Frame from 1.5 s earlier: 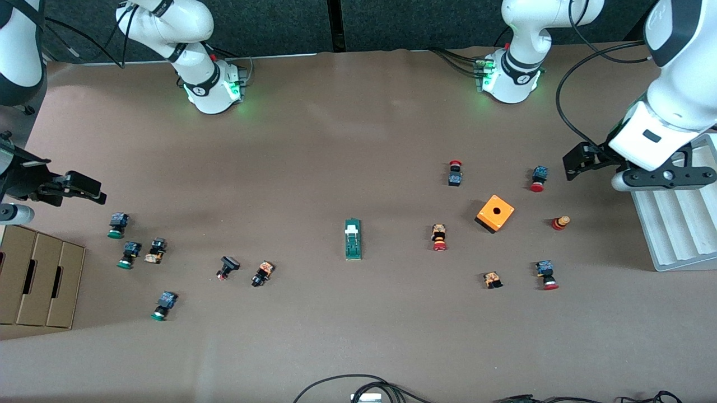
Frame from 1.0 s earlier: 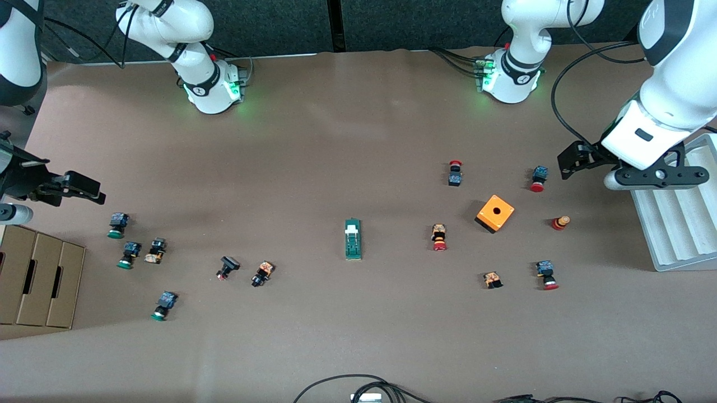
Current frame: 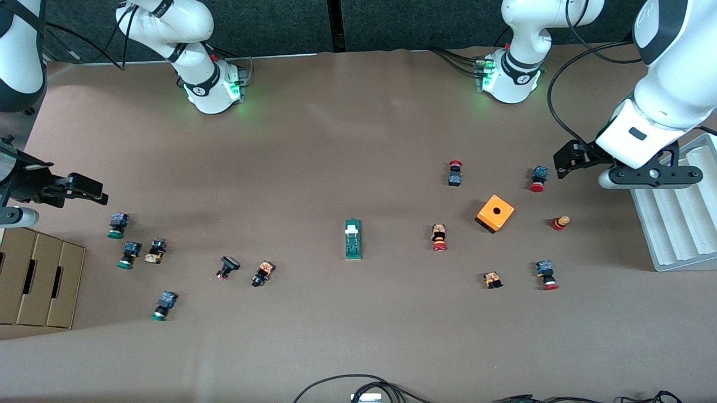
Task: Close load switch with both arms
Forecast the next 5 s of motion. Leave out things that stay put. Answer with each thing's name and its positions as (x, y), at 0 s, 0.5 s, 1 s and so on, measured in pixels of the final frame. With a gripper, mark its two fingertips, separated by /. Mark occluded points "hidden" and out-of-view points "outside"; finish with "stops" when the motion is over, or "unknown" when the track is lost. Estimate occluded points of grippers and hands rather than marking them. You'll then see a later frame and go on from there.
robot's left gripper: (562, 176)/(608, 176) (562, 178)/(610, 178) (540, 197)/(585, 197) (447, 210)/(488, 202) (383, 224)/(420, 219) (356, 226)/(390, 221) (342, 222)/(373, 217) (342, 221)/(371, 217) (339, 229)/(368, 226) stops
robot's right gripper: (65, 203)/(105, 201) (66, 204)/(106, 201) (71, 206)/(110, 201) (88, 221)/(125, 217) (89, 223)/(127, 219) (91, 225)/(128, 220) (96, 230)/(132, 225) (97, 232)/(133, 226) (123, 236)/(158, 225) (143, 255)/(176, 234) (179, 263)/(206, 239)

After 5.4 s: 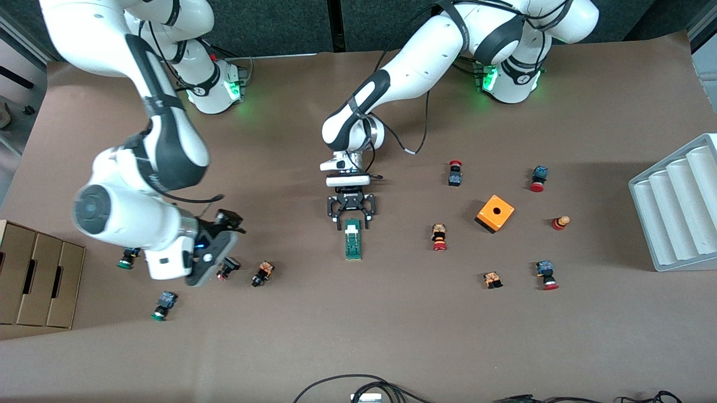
robot's right gripper: (219, 259)/(242, 231) (267, 260)/(284, 231) (294, 256)/(309, 227) (321, 244)/(332, 215) (328, 249)/(336, 220) (337, 248)/(344, 219) (339, 250)/(345, 222) (342, 248)/(347, 220) stops

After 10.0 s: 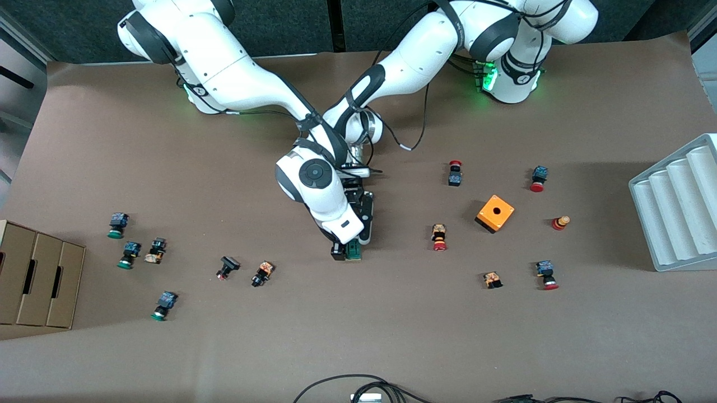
robot's right gripper: (344, 253)/(346, 232) (344, 253)/(347, 233) (348, 250)/(350, 235) (349, 251)/(351, 237) (351, 253)/(353, 239) stops

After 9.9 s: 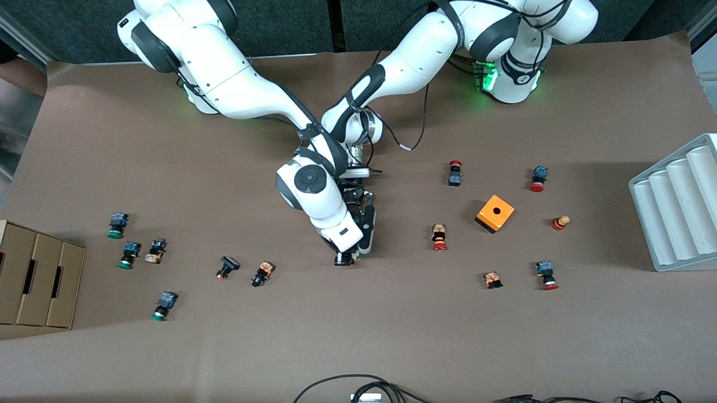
robot's left gripper: (346, 229)/(360, 228) (346, 229)/(360, 228) (346, 229)/(360, 228) (346, 229)/(360, 228) (346, 229)/(360, 228) (345, 229)/(360, 228) (339, 226)/(367, 225) (339, 222)/(367, 218) (339, 210)/(367, 205) (355, 192)/(379, 193) (386, 186)/(414, 197)
robot's right gripper: (351, 260)/(353, 250) (351, 260)/(353, 250) (351, 261)/(353, 250) (351, 261)/(353, 250) (348, 268)/(352, 246) (329, 264)/(337, 233) (280, 272)/(296, 240) (232, 286)/(259, 254) (182, 271)/(216, 247) (99, 258)/(138, 240) (40, 252)/(81, 241)

